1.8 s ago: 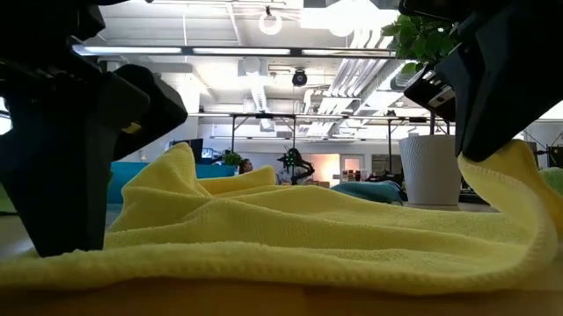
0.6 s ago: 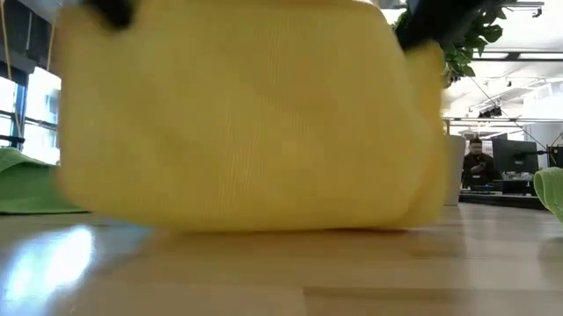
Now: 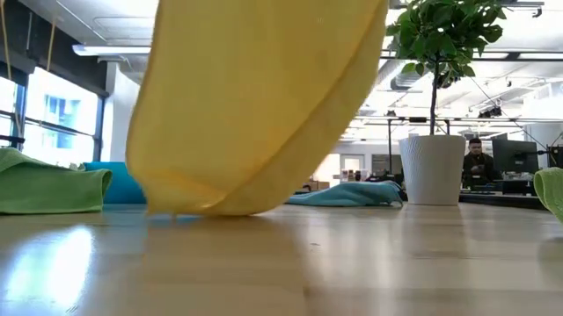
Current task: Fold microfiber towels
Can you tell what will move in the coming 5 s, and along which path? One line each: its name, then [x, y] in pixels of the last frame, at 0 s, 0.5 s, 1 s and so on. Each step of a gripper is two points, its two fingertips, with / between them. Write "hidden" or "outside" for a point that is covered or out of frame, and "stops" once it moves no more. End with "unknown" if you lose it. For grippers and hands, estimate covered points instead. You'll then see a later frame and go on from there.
yellow microfiber towel: [257, 75] [292, 75] [264, 79] [299, 78] [291, 76] [286, 85] [287, 92] [296, 105] [297, 99] [301, 94] [306, 88]
robot's right gripper: outside outside outside outside outside outside outside [430, 8]/[430, 8] outside outside outside

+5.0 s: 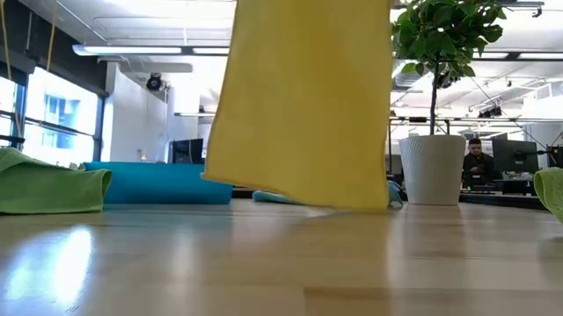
yellow microfiber towel: [306, 88] [304, 93] [309, 113] [281, 122] [273, 163] [265, 195] [259, 195] [252, 195] [248, 202] [246, 209] [246, 209]
robot's left gripper: outside outside outside outside [178, 97]/[178, 97] [174, 153]/[174, 153] [170, 159]/[170, 159] [165, 158]/[165, 158] [163, 157]/[164, 159] [152, 157]/[153, 163] [196, 156]/[185, 157]
robot's right gripper: outside outside [457, 56]/[457, 56] [445, 42]/[445, 42] [363, 135]/[363, 135] [337, 165]/[337, 165] [326, 166]/[326, 166] [320, 162]/[320, 162] [320, 173]/[320, 169] [311, 153]/[314, 153] [322, 144]/[330, 149]

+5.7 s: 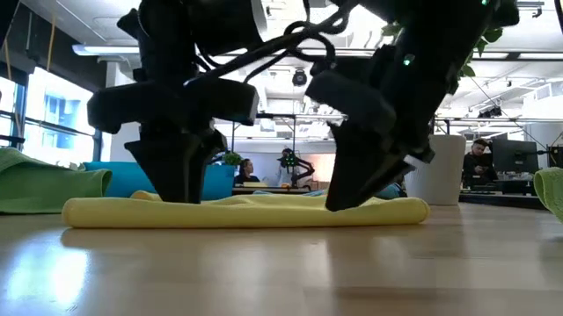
yellow microfiber towel: [246, 210] [202, 219] [204, 220] [204, 220] [206, 222] [223, 221] [239, 219] [239, 219] [239, 218] [238, 218] [213, 198]
robot's left gripper: [188, 211]/[176, 213] [189, 210]/[175, 203] [207, 163]/[193, 155] [157, 181]/[134, 178] [145, 213]/[122, 212] [195, 176]/[175, 159] [106, 144]/[45, 126] [137, 157]/[93, 152] [126, 219]/[80, 225] [131, 231]/[108, 237] [78, 220]/[77, 221]
robot's right gripper: [330, 212]/[342, 212] [333, 217]/[340, 210] [311, 152]/[321, 154] [268, 186]/[281, 190] [291, 234]/[299, 231] [322, 204]/[325, 200] [332, 151]/[332, 154] [346, 204]/[341, 205] [374, 236]/[365, 233] [360, 258]/[358, 254] [369, 251]/[369, 251]

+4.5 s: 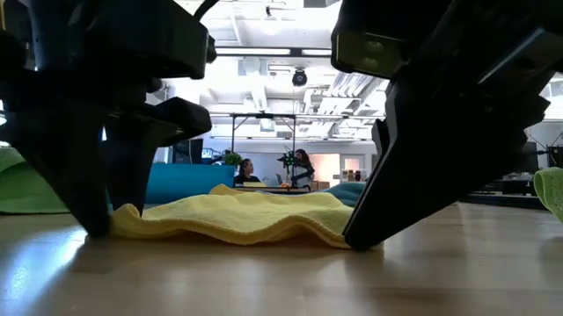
yellow microfiber towel: [238, 218] [213, 198] [188, 179] [163, 160] [193, 179] [225, 180] [243, 180] [249, 186] stops
robot's left gripper: [131, 231]/[108, 237] [78, 220]/[77, 221] outside [91, 84]/[90, 84] [159, 127]/[159, 127] [192, 130]/[192, 131] [225, 130]/[225, 130] [230, 155]/[230, 155] [235, 162]/[236, 163] [225, 166]/[232, 172] [233, 155]/[240, 159]
robot's right gripper: [360, 258]/[358, 254] [369, 251]/[369, 251] [345, 75]/[345, 75] [280, 108]/[280, 108] [278, 136]/[278, 136] [288, 160]/[288, 160] [303, 162]/[303, 162] [308, 181]/[308, 181] [312, 187]/[312, 185] [310, 181]/[311, 175] [309, 159]/[313, 157]

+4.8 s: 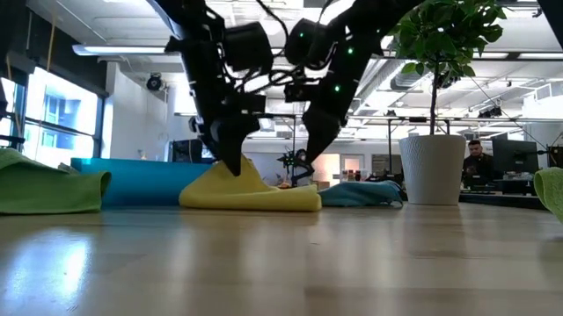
yellow microfiber towel: [247, 189] [249, 188] [249, 188] [255, 195] [263, 203] [266, 206] [266, 207] [266, 207] [267, 207] [269, 207] [264, 204]
robot's left gripper: [229, 164]/[237, 168] [229, 141]/[236, 143] [210, 115]/[215, 112] [194, 93]/[196, 81] [149, 69]/[140, 45] [173, 98]/[184, 83] [213, 177]/[234, 172] [202, 181]/[224, 177] [195, 192]/[220, 190] [210, 209]/[223, 208] [226, 189]/[226, 189]
robot's right gripper: [307, 162]/[310, 158] [308, 158]/[311, 157] [293, 188]/[296, 186] [307, 209]/[309, 207] [328, 199]/[331, 197] [383, 103]/[384, 106] [438, 55]/[433, 57] [467, 108]/[461, 118] [484, 146]/[474, 154] [485, 148]/[475, 156] [508, 158]/[494, 166]

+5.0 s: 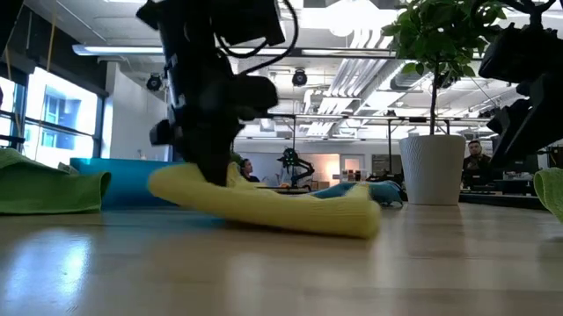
yellow microfiber towel: [264, 204] [196, 171] [180, 147] [181, 137] [193, 116] [223, 108] [223, 130] [173, 158] [149, 171] [145, 177] [145, 182]
robot's left gripper: [220, 186]/[221, 186] [183, 130]/[183, 130] [173, 103]/[173, 103] [190, 104]/[190, 105] [185, 75]/[185, 75] [233, 57]/[234, 57] [197, 106]/[197, 106] [149, 118]/[150, 119] [123, 130]/[129, 134] [135, 110]/[145, 116] [202, 91]/[205, 89]

